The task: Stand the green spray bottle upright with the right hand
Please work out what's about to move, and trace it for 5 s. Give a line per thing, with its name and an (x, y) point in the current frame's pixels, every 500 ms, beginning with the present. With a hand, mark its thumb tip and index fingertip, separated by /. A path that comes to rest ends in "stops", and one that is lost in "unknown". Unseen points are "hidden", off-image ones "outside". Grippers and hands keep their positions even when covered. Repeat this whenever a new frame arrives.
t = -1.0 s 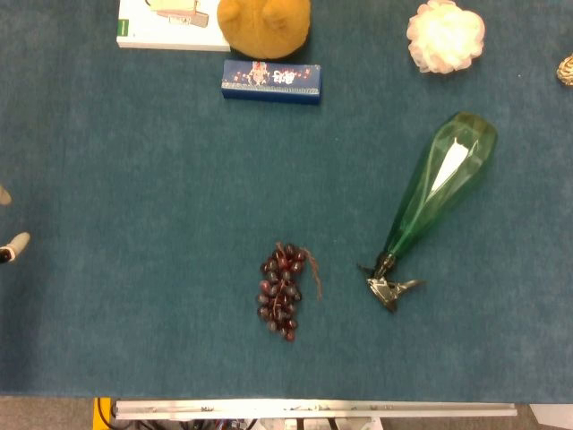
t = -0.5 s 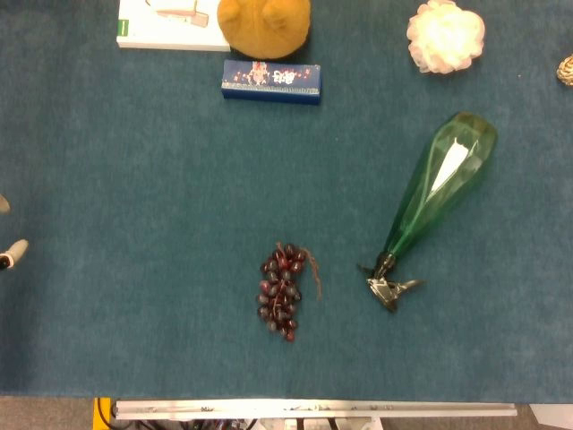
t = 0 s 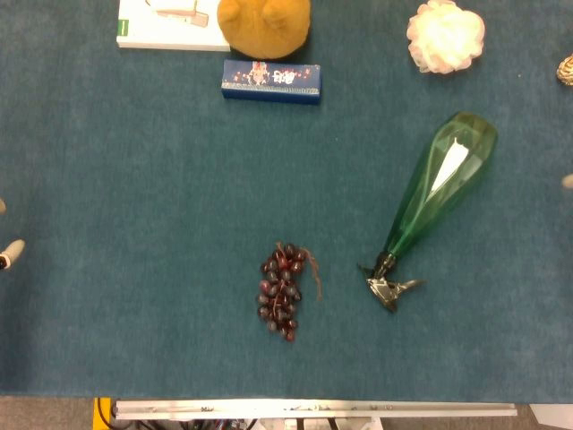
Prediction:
green spray bottle: (436, 193) (436, 193) (436, 193) (436, 193) (436, 193) (436, 193) (432, 190) (429, 190) (423, 186) (428, 180) (444, 175)
left robot hand: (21, 243)/(3, 211) (8, 245)/(0, 213) (1, 248)/(0, 216) outside outside outside outside outside outside outside outside
right robot hand: (571, 248)/(564, 183) (534, 232)/(495, 168) (479, 216)/(428, 165) (459, 208)/(406, 168) (449, 206)/(397, 171) (445, 207)/(396, 176) (437, 205)/(395, 173) (436, 207)/(399, 169) (433, 209)/(409, 157) (430, 208)/(419, 152) (440, 204)/(432, 146)

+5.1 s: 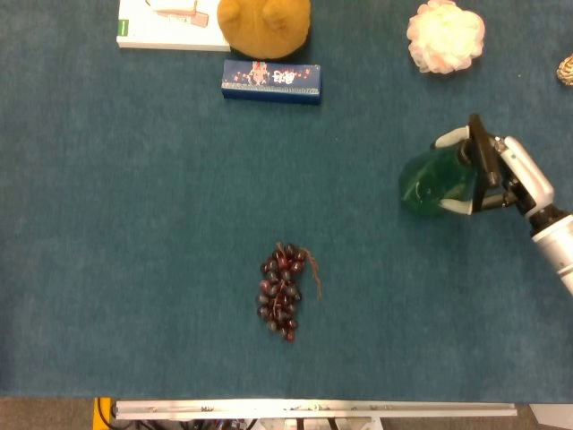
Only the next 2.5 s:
right robot hand: (442, 203)/(435, 145) (447, 202)/(440, 145) (448, 208)/(452, 116) (454, 210)/(462, 110) (490, 210)/(505, 104) outside

